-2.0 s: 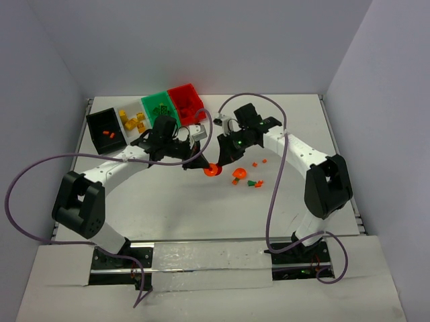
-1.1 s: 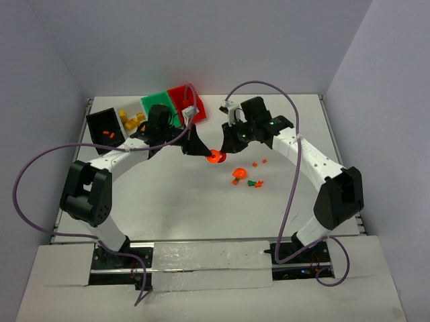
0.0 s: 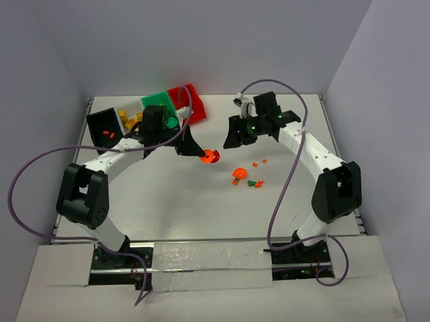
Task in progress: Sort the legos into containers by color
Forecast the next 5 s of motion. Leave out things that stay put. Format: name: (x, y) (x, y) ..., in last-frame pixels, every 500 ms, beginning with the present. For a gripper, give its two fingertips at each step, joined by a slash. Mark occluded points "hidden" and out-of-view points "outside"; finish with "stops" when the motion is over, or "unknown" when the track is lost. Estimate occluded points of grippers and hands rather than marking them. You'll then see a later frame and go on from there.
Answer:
orange round lego piece: (207, 156) (206, 148) (207, 144) (209, 143) (211, 141) (212, 141) (213, 151) (193, 144) (122, 122) (104, 126) (104, 135)
red curved lego piece: (215, 156) (214, 148) (216, 144) (217, 142) (218, 139) (219, 137) (216, 139) (217, 140) (217, 136) (207, 137) (203, 134)
robot's left gripper: (205, 154)/(205, 154) (204, 146)/(204, 146) (205, 142)/(205, 142) (209, 141)/(209, 141) (210, 137)/(210, 137) (210, 139)/(210, 139) (213, 148)/(213, 148) (189, 140)/(189, 140) (104, 121)/(104, 121) (99, 127)/(103, 126) (106, 128)/(115, 126)
robot's right gripper: (223, 147)/(232, 144) (222, 150)/(228, 151) (218, 149)/(222, 150) (215, 145)/(218, 147) (213, 143)/(214, 143) (214, 144)/(215, 144) (212, 149)/(213, 149) (216, 149)/(216, 149) (213, 145)/(214, 145) (207, 145)/(208, 145) (199, 134)/(200, 133)

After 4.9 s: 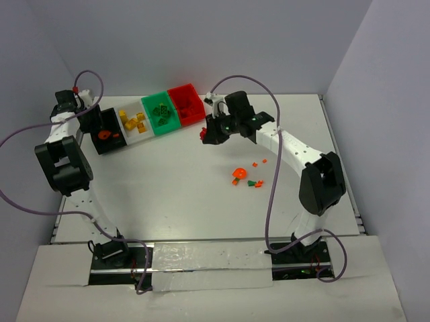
red curved lego piece: (203, 134) hidden hidden hidden (186, 103) stops
orange round lego piece: (240, 173) (240, 173) (240, 173) (240, 173) (240, 173) (240, 173) (240, 173) (240, 173) (239, 174) (236, 168) (227, 156)
small green lego brick: (236, 179) (236, 179) (236, 179) (236, 179) (236, 179) (236, 179) (236, 179) (236, 179) (236, 180) (233, 174) (223, 163)
small orange lego brick: (234, 182) (234, 182) (234, 182) (234, 182) (234, 182) (234, 182) (234, 182) (234, 182) (234, 182) (231, 177) (221, 166)
robot's left gripper: (99, 130)/(108, 128) (114, 119)/(122, 117) (120, 124)/(127, 122) (120, 123)/(127, 121) (120, 122)/(127, 120) (137, 125)/(150, 127) (151, 129)/(161, 134) (158, 132)/(168, 137) (158, 132)/(168, 137) (159, 134)/(168, 139) (176, 155)/(180, 154)
robot's right gripper: (203, 142)/(204, 141) (190, 121)/(192, 121) (190, 113)/(191, 113) (182, 102)/(189, 99) (177, 95)/(192, 89) (205, 103)/(223, 92) (240, 164)/(250, 156) (243, 174)/(250, 173) (239, 173)/(245, 174) (239, 176)/(240, 176) (226, 158)/(226, 159)

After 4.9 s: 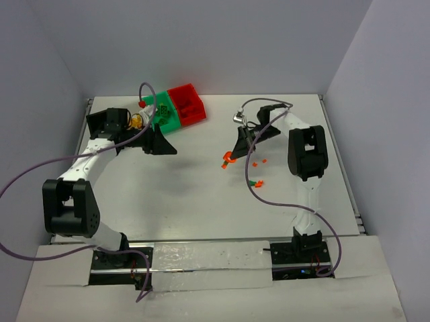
orange round lego piece: (230, 157) (220, 155) (210, 152) (200, 150) (200, 153) (208, 151) (216, 156) (218, 162) stops
small green lego brick: (226, 163) (216, 161) (206, 159) (196, 158) (195, 161) (185, 159) (175, 156) (171, 157) (170, 160) hidden hidden
small orange lego brick: (224, 166) (214, 165) (204, 164) (194, 162) (193, 165) (185, 165) (176, 162) (173, 163) (171, 164) (178, 158) (181, 154)
robot's left gripper: (172, 150)/(177, 151) (189, 165)/(190, 160) (192, 160)/(190, 153) (198, 161)/(196, 155) (196, 161)/(196, 161) (180, 158)/(180, 157) (177, 150)/(177, 150) (171, 159)/(171, 159) (171, 159)/(171, 159) (180, 152)/(180, 152) (182, 147)/(183, 147)
robot's right gripper: (230, 159)/(230, 159) (207, 162)/(207, 162) (201, 147)/(201, 147) (199, 149)/(199, 149) (200, 153)/(200, 153) (214, 145)/(213, 145) (217, 156)/(219, 156) (222, 167)/(224, 166) (213, 164)/(222, 160) (187, 150)/(191, 150) (179, 156)/(184, 156)

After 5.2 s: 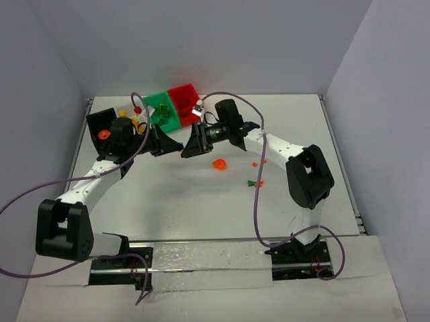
small orange lego brick: (181, 154) hidden hidden hidden hidden hidden (201, 156) (196, 157) (196, 159) (196, 158) (198, 166)
robot's left gripper: (183, 146)/(183, 146) (184, 147)/(184, 147) (183, 147)/(183, 147) (159, 117)/(160, 117) (161, 106)/(165, 106) (159, 112)/(167, 112) (185, 142)/(189, 142) (194, 154)/(197, 152) (199, 159)/(200, 156) (200, 157)/(200, 155) (195, 153)/(195, 151)
robot's right gripper: (180, 156)/(184, 156) (181, 157)/(184, 157) (181, 157)/(183, 157) (189, 161)/(191, 161) (196, 162)/(198, 161) (201, 155)/(202, 153) (199, 160)/(200, 157) (194, 161)/(195, 157) (195, 163)/(196, 160) (195, 161)/(197, 158) (192, 159)/(194, 153)

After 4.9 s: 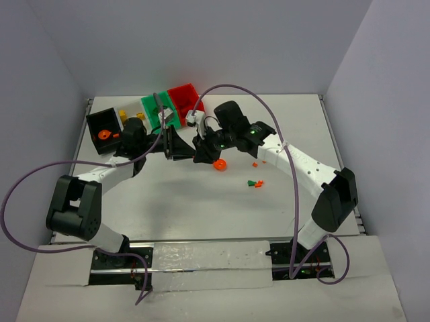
orange round lego piece: (220, 164) (220, 164) (220, 164) (220, 164) (220, 164) (220, 164) hidden hidden hidden (110, 138) (107, 141)
small orange lego brick: (194, 157) (207, 192) (225, 208) stops
robot's left gripper: (197, 155)/(197, 153) (190, 156)/(190, 156) (186, 173)/(192, 176) (208, 155)/(220, 166) (218, 154)/(229, 164) (219, 158)/(228, 169) (217, 159)/(223, 167) (181, 141)/(189, 147) (109, 127)/(119, 128) (101, 124)/(115, 125) (132, 119)/(150, 126)
robot's right gripper: (194, 160)/(195, 155) (193, 155)/(196, 148) (226, 151)/(239, 143) (248, 148)/(266, 143) (251, 150)/(269, 146) (251, 150)/(269, 146) (251, 150)/(269, 146) (250, 149)/(267, 145) stops

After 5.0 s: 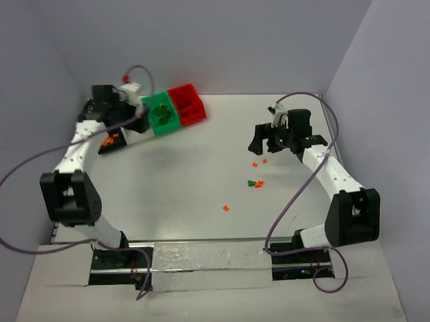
small orange lego brick: (226, 208) (226, 208) hidden hidden hidden hidden hidden hidden hidden (105, 132) (105, 132)
robot's left gripper: (133, 119)/(150, 126) (216, 199)/(220, 208) (219, 203)/(224, 211) (222, 205)/(228, 214) (226, 206)/(227, 209) (181, 159)/(184, 160) (113, 125)/(116, 125) (104, 119)/(107, 119) (96, 123)/(109, 122) (126, 112)/(140, 117) (145, 119)/(157, 123)
robot's right gripper: (249, 148)/(266, 144) (265, 150)/(285, 148) (272, 151)/(292, 151) (272, 152)/(292, 152) (272, 152)/(292, 152) (271, 152)/(290, 151) (265, 151)/(285, 148) (267, 154)/(286, 147) (269, 162)/(288, 155) (270, 168)/(287, 161) (269, 161)/(282, 157)

